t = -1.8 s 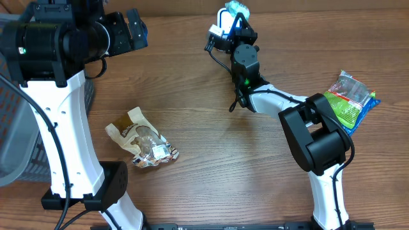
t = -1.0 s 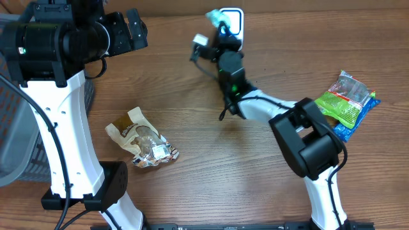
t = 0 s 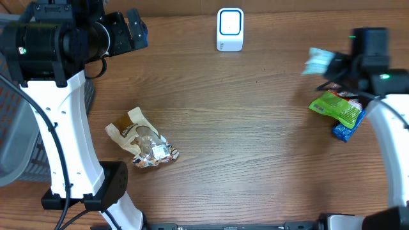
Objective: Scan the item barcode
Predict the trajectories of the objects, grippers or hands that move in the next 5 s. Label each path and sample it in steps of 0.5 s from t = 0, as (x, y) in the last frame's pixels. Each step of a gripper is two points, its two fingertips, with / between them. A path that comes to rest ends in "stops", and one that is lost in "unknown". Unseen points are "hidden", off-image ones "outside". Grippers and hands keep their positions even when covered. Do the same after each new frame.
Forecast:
light teal snack packet: (320, 62) (344, 90) (325, 84) (319, 83) stops
beige and brown pouch with clear window: (141, 138) (141, 138) (141, 138) (141, 138) (141, 138) (141, 138) (143, 144) (157, 130) (216, 110) (230, 115) (230, 115)
robot's left gripper: (102, 44)/(141, 31) (102, 44)/(141, 31) (102, 44)/(141, 31) (100, 31)/(140, 18) (113, 42)/(137, 34) (137, 113)/(157, 106) (124, 152)/(140, 140) (151, 128)/(151, 128) (208, 106)/(212, 106) (169, 108)/(184, 100) (141, 111)/(166, 97)
robot's right gripper: (342, 69)/(342, 69) (357, 85)/(376, 107) (312, 48)/(331, 64) (260, 62)/(286, 71) (313, 60)/(339, 76) (316, 61)/(343, 76) (316, 62)/(343, 77) (316, 63)/(342, 77) (300, 64)/(327, 76) (261, 75)/(288, 79) (230, 91)/(247, 75)

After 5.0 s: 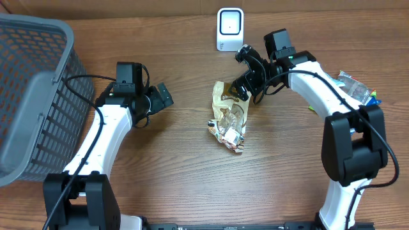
beige and brown pouch with clear window: (230, 115) (231, 117) (232, 119) (240, 120) (242, 120) (246, 134) (245, 120) (245, 119) stops
robot's right gripper: (230, 91)/(247, 75) (229, 98)/(241, 86) (253, 103)/(253, 103) (264, 115)/(278, 120) (239, 98)/(257, 87) (241, 122)/(253, 111) (250, 110)/(250, 110) (251, 99)/(271, 99) (241, 111)/(257, 96) (244, 128)/(256, 116) (250, 120)/(250, 120)

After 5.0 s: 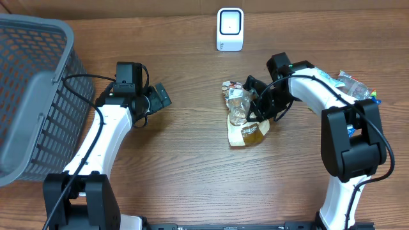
beige and brown pouch with clear window: (244, 116) (243, 102) (239, 81) (236, 66) (239, 46) (273, 20) (259, 16) (254, 16) (254, 13) (251, 15) (248, 15)
robot's right gripper: (250, 120)/(250, 120) (247, 108)/(247, 108) (243, 75)/(243, 75) (244, 71)/(244, 71) (248, 47)/(248, 47) (288, 3)/(288, 3) (264, 20)/(264, 20) (264, 17)/(264, 17) (264, 13)/(264, 13) (261, 18)/(261, 18) (261, 15)/(261, 15)

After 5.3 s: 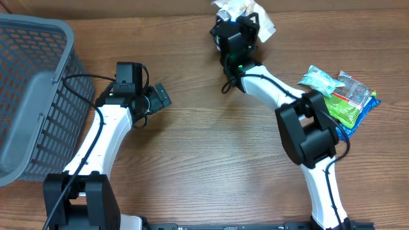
beige and brown pouch with clear window: (247, 14) (305, 36) (353, 62) (356, 96) (343, 102) (330, 107) stops
robot's right gripper: (256, 18)/(256, 18) (293, 24)/(293, 24) (371, 79)/(371, 79) (361, 93)/(369, 98) (366, 65)/(391, 77) (356, 97)/(392, 107) (360, 87)/(400, 95) (314, 99)/(355, 95) (307, 125)/(343, 122) (306, 129)/(341, 128) (304, 130)/(339, 127)

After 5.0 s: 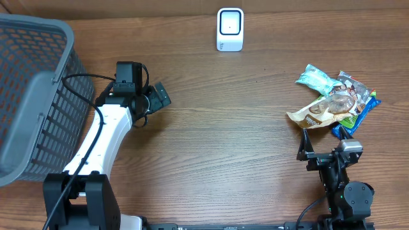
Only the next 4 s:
robot's left gripper: (137, 111)/(163, 96) (137, 111)/(162, 97) (114, 87)/(147, 80) (114, 122)/(149, 125) (113, 135)/(148, 135) stops

